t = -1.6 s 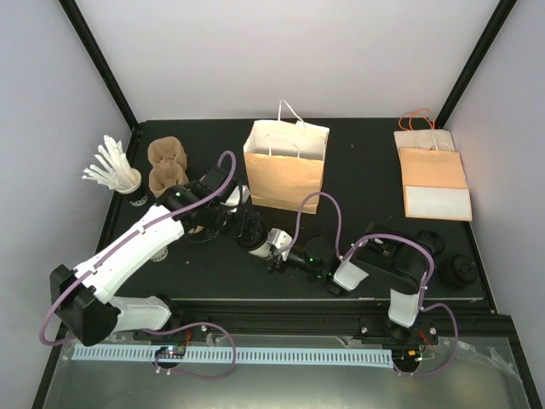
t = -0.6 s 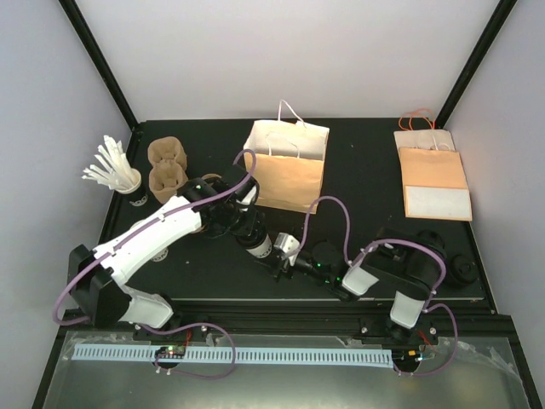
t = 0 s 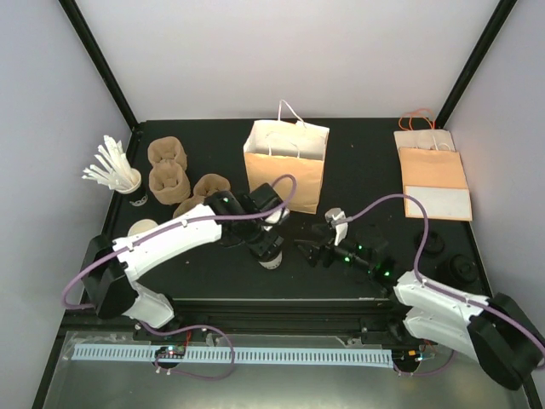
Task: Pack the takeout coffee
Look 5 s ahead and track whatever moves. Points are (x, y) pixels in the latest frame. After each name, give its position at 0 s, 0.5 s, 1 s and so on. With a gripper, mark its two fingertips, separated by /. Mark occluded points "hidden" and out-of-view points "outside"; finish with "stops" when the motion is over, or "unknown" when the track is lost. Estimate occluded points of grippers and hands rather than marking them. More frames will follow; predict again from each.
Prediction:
white coffee cup with black lid: (268, 251) (273, 254) (278, 258) stops
robot's left gripper: (257, 236)/(276, 252) (272, 241)/(290, 266) (265, 231)/(287, 255) (246, 258)/(255, 258) (260, 259)/(265, 258) (262, 260)/(265, 259) (263, 261)/(266, 260) (265, 262)/(267, 261) (263, 259)/(267, 259) (258, 247)/(264, 246) (215, 214)/(235, 209)
robot's right gripper: (294, 243)/(311, 228) (307, 250)/(321, 250) (301, 245)/(313, 246) (297, 240)/(303, 241) (293, 240)/(296, 241) (291, 243)/(293, 243) (290, 243)/(292, 244) (291, 243)/(293, 244) (291, 241)/(293, 241) (287, 230)/(298, 229) (269, 250)/(294, 230)

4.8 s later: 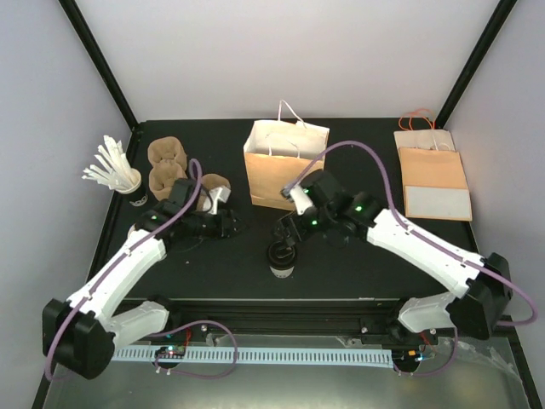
white coffee cup with black lid: (282, 259) (282, 259) (282, 259) (281, 256) (280, 248) (308, 219) (335, 187) (347, 154) (320, 165) (312, 171) (295, 185)
open brown paper bag: (285, 166) (285, 166) (285, 166) (285, 166) (285, 166) (285, 166) (287, 167) (290, 170) (287, 209) (283, 223) (286, 222)
second coffee cup with black lid: hidden hidden hidden hidden hidden hidden hidden hidden (293, 231) (288, 245) (290, 244)
robot's left gripper: (237, 228)/(248, 226) (196, 202)/(222, 198) (193, 200)/(220, 196) (193, 200)/(220, 196) (194, 177)/(221, 174) (223, 129)/(248, 129) (241, 135)/(263, 136) (258, 148)/(259, 148) (256, 177)/(256, 177) (256, 187)/(256, 187) (263, 184)/(264, 185)
robot's right gripper: (272, 233)/(295, 220) (272, 260)/(296, 237) (272, 264)/(294, 242) (274, 262)/(292, 244) (274, 253)/(293, 236) (302, 224)/(324, 210) (336, 194)/(362, 186) (345, 161)/(375, 153) (324, 170)/(349, 157) (334, 183)/(355, 163) (291, 187)/(312, 167)

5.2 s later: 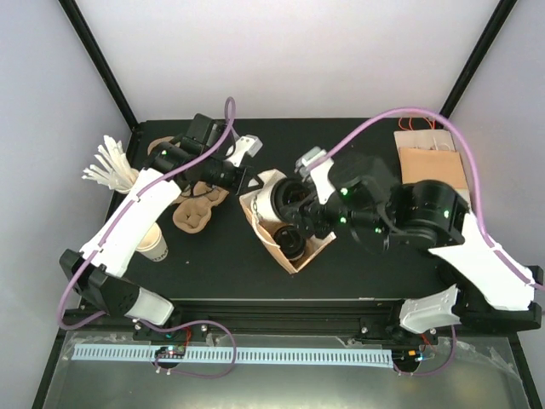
white coffee cup with black lid: (281, 200) (285, 220) (286, 231) (285, 224) (285, 218) (284, 206) (291, 182) (341, 161) (370, 165) (375, 170) (374, 174)
open brown paper bag: (286, 222) (287, 231) (290, 236) (297, 234) (298, 231) (295, 225) (292, 222) stops
second coffee cup with black lid: (290, 244) hidden hidden hidden hidden hidden (303, 234) stops
robot's left gripper: (261, 185)/(262, 185) (266, 194)/(267, 194) (265, 208)/(265, 209) (266, 210)/(267, 211) (264, 211)/(265, 212) (261, 208)/(265, 208) (242, 180)/(266, 184) (256, 156)/(271, 184) (279, 168)/(282, 197) (292, 157)/(297, 168) (281, 151)/(293, 166)
robot's right gripper: (283, 210)/(307, 191) (292, 244)/(316, 225) (282, 253)/(304, 234) (279, 238)/(301, 220) (280, 245)/(299, 226) (285, 221)/(306, 201) (295, 195)/(318, 177) (344, 173)/(373, 161) (372, 178)/(402, 169) (376, 183)/(406, 174) (375, 185)/(405, 177)

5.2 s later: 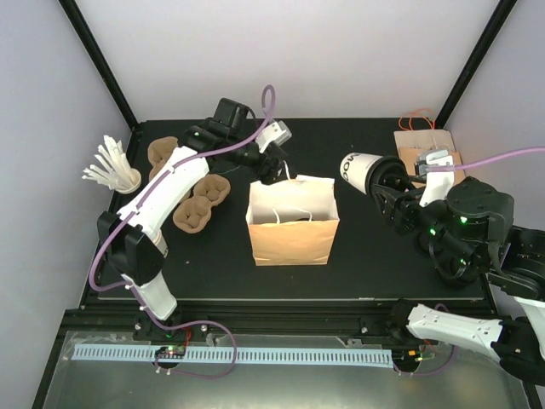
white coffee cup with black lid: (373, 175) (370, 175) (358, 171) (345, 166) (332, 162) (321, 165) (314, 165) (324, 163) (343, 161) (362, 159) (356, 167)
open brown paper bag: (292, 222) (292, 222) (284, 224) (274, 226) (265, 229) (257, 225) (242, 226) (250, 229) (274, 230) (298, 231) (292, 226)
second coffee cup with black lid: (303, 234) (303, 234) (294, 233) (284, 232) (274, 230) (264, 226) (246, 225) (254, 228) (282, 233) (310, 238) (302, 231)
brown pulp cup carrier: hidden hidden hidden hidden (265, 246) (257, 241) (233, 239) (238, 241) (265, 246) (292, 250) (289, 244)
robot's left gripper: (286, 158)/(296, 177) (291, 168)/(298, 190) (293, 171)/(293, 172) (282, 171)/(283, 171) (243, 198)/(244, 198) (222, 202)/(246, 184) (204, 178)/(238, 176) (221, 194)/(240, 189) (260, 191)/(269, 186) (283, 171)/(289, 162) (268, 192)/(281, 176)
robot's right gripper: (374, 186)/(403, 178) (372, 187)/(401, 179) (370, 187)/(399, 179) (352, 186)/(380, 177) (337, 170)/(365, 159) (321, 172)/(347, 161) (317, 172)/(342, 161) (315, 172)/(340, 161) (340, 169)/(367, 160) (360, 165)/(388, 158) (352, 171)/(380, 164)

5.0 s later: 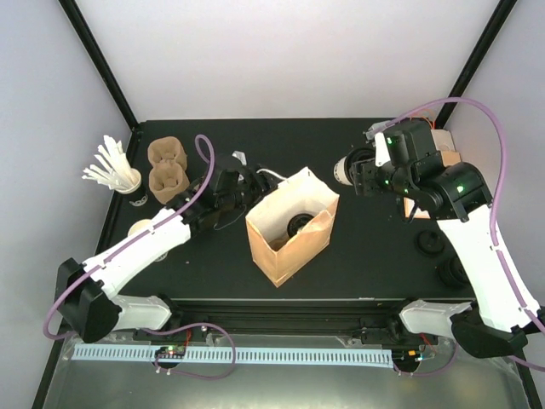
white coffee cup with black lid: (356, 168) (355, 168) (337, 170) (316, 173) (300, 176) (300, 176) (304, 176) (305, 176) (305, 175) (305, 173) (316, 167)
open brown paper bag: (291, 226) (280, 223) (277, 220) (271, 217) (266, 215) (259, 216) (263, 218) (250, 218) stops
second coffee cup with black lid: (301, 230) (285, 228) (283, 226) (279, 223) (275, 220) (268, 218) (271, 220) (262, 218) stops
brown pulp cup carrier: (289, 244) (270, 239) (269, 237) (267, 235) (263, 233) (258, 233) (260, 233) (254, 234) stops
robot's left gripper: (266, 191)/(280, 175) (257, 189)/(284, 182) (250, 188)/(279, 195) (240, 178)/(269, 193) (224, 170)/(254, 173) (228, 173)/(257, 172) (210, 170)/(242, 176) (216, 182)/(246, 193) (208, 199)/(238, 211) (200, 195)/(230, 211) (222, 151)/(250, 165)
robot's right gripper: (352, 172)/(380, 165) (351, 172)/(379, 165) (342, 175)/(368, 168) (325, 172)/(346, 162) (311, 180)/(329, 169) (311, 180)/(328, 168) (315, 180)/(332, 168) (315, 181)/(333, 168) (315, 179)/(333, 166) (315, 179)/(333, 166) (328, 171)/(349, 160)

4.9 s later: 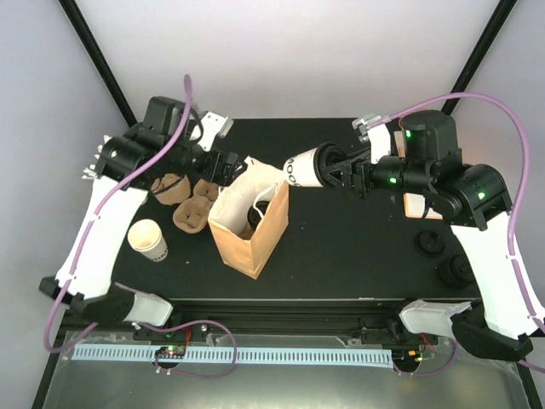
white coffee cup with black lid: (314, 167) (325, 166) (335, 162) (342, 154) (348, 146) (340, 142) (315, 159) (319, 197) (322, 219) (324, 224) hidden
open brown paper bag: (250, 217) (250, 217) (254, 218) (271, 221) (288, 225) (304, 231) (305, 233) (305, 232) (305, 232) (302, 235) (297, 242)
second coffee cup with black lid: (261, 218) (261, 218) (265, 219) (278, 221) (291, 223) (300, 228) (300, 229) (300, 229) (298, 230) (295, 232) (290, 238)
brown pulp cup carrier: (254, 234) (254, 234) (258, 235) (274, 238) (291, 240) (303, 245) (303, 246) (303, 246) (303, 247) (302, 248) hidden
robot's left gripper: (217, 153)/(246, 168) (232, 152)/(256, 174) (246, 172)/(247, 173) (252, 170)/(253, 170) (265, 177)/(265, 176) (262, 205)/(276, 186) (250, 153)/(278, 158) (289, 157)/(302, 178) (292, 182)/(293, 183) (286, 185)/(286, 186) (274, 194)/(274, 195)
robot's right gripper: (324, 172)/(345, 161) (339, 170)/(362, 160) (342, 172)/(365, 162) (341, 172)/(365, 163) (352, 167)/(379, 160) (341, 144)/(367, 135) (323, 166)/(347, 155) (329, 200)/(353, 189) (335, 226)/(355, 214) (318, 230)/(341, 215) (300, 250)/(322, 230)

